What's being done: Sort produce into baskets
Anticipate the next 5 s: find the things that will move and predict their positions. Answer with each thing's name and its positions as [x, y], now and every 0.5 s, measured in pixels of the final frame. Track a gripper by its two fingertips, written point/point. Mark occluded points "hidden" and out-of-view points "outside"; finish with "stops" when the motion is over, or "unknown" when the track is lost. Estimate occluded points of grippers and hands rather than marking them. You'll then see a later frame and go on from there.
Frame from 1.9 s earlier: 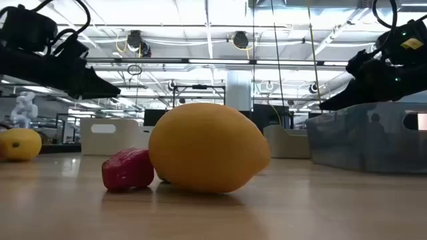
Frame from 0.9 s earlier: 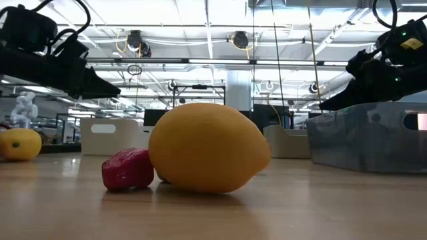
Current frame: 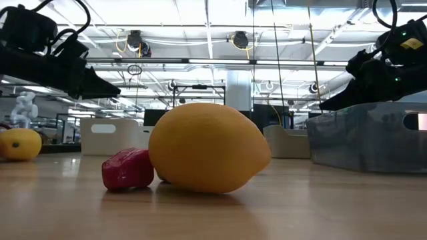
robot's left gripper: [116, 96]/[119, 92] [116, 96]/[119, 92] [116, 96]/[119, 92] [116, 96]/[119, 92] [116, 96]/[119, 92] [118, 89]/[123, 77] [125, 59]/[124, 43] [149, 56]/[146, 41] [156, 68]/[155, 56] stops
robot's right gripper: [319, 107]/[319, 107] [319, 107]/[319, 107] [319, 107]/[319, 107] [318, 104]/[318, 104] [317, 101]/[317, 101] [312, 81]/[312, 81] [303, 52]/[302, 58] [251, 46]/[250, 52] [192, 73]/[197, 83] [182, 123]/[197, 129] [188, 135]/[205, 140]

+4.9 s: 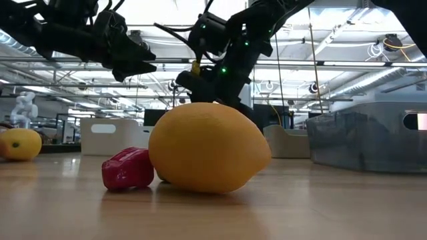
yellow lemon: hidden hidden hidden hidden hidden hidden hidden [242, 109] [263, 120] [283, 131] hidden
robot's right gripper: [189, 136]/[205, 141] [188, 123]/[204, 132] [193, 124]/[212, 135] [189, 129]/[211, 139] [185, 153]/[210, 159] [189, 159]/[213, 164] [196, 141]/[212, 147] [243, 99]/[255, 102] [272, 105]/[280, 105] [278, 107]/[288, 106] [274, 105]/[286, 106]

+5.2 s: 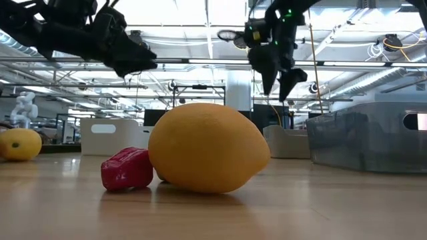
robot's left gripper: [158, 63]/[157, 54] [161, 49]/[160, 39] [170, 91]/[170, 75] [176, 66]/[170, 43] [177, 68]/[170, 46] [177, 68]/[170, 47] [177, 68]/[170, 46] [177, 66]/[170, 45] [177, 65]/[170, 44] [178, 61]/[170, 38] [178, 61]/[170, 39]
robot's right gripper: [265, 96]/[278, 103] [309, 12]/[321, 49] outside outside outside outside outside outside outside outside outside

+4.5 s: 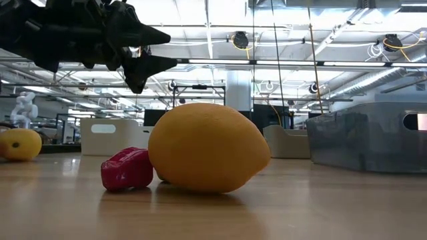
robot's left gripper: [178, 61]/[170, 38] [178, 61]/[170, 39] [178, 62]/[170, 39] [178, 62]/[170, 39] [178, 62]/[170, 39] [178, 62]/[170, 39] [178, 62]/[170, 39] [178, 62]/[170, 39] [178, 61]/[170, 39] [191, 31]/[180, 7] [192, 55]/[186, 38]
robot's right gripper: outside outside outside outside outside outside outside [303, 78]/[307, 77] [291, 99]/[303, 96] [307, 113]/[322, 107] [299, 109]/[312, 107]

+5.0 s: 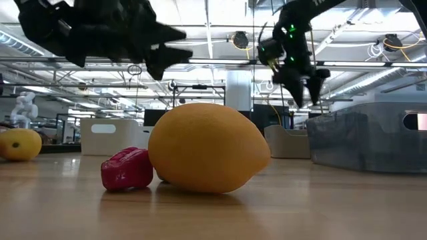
yellow lemon: hidden hidden hidden hidden hidden hidden [264, 98] [276, 109] [289, 119] [298, 128] hidden
robot's left gripper: [192, 55]/[186, 38] [174, 99]/[175, 91] [171, 100]/[172, 93] [171, 100]/[172, 93] [171, 100]/[172, 93] [171, 101]/[172, 94] [168, 106]/[169, 99] stops
robot's right gripper: [299, 109]/[312, 107] [213, 84]/[229, 91] [196, 130]/[214, 132] [192, 143]/[210, 143] [198, 148]/[211, 148] [197, 127]/[209, 129] [258, 102]/[269, 100] [295, 106]/[304, 100] [298, 125]/[308, 119] [290, 128]/[304, 123] [288, 127]/[302, 122]

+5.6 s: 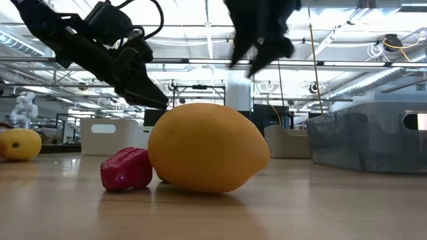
large orange-yellow lemon: [209, 148] [209, 148] [209, 148] [209, 148] [209, 148] [211, 147] [247, 128] [256, 39] [272, 51] [295, 101] [298, 135]
robot's left gripper: [167, 107]/[168, 101] [171, 101]/[172, 93] [174, 95]/[175, 86] [173, 97]/[174, 89] [173, 97]/[174, 88] [173, 97]/[174, 88] [171, 100]/[172, 91] [155, 86]/[155, 78] [146, 85]/[146, 77] stops
robot's right gripper: [228, 69]/[243, 79] [191, 48]/[214, 75] [187, 47]/[212, 77] [182, 36]/[210, 72] [167, 88]/[198, 110] [164, 137]/[199, 147] [198, 185]/[225, 182] [218, 19]/[228, 44] [257, 66]/[266, 66] [293, 120]/[305, 115] [282, 125]/[299, 123]

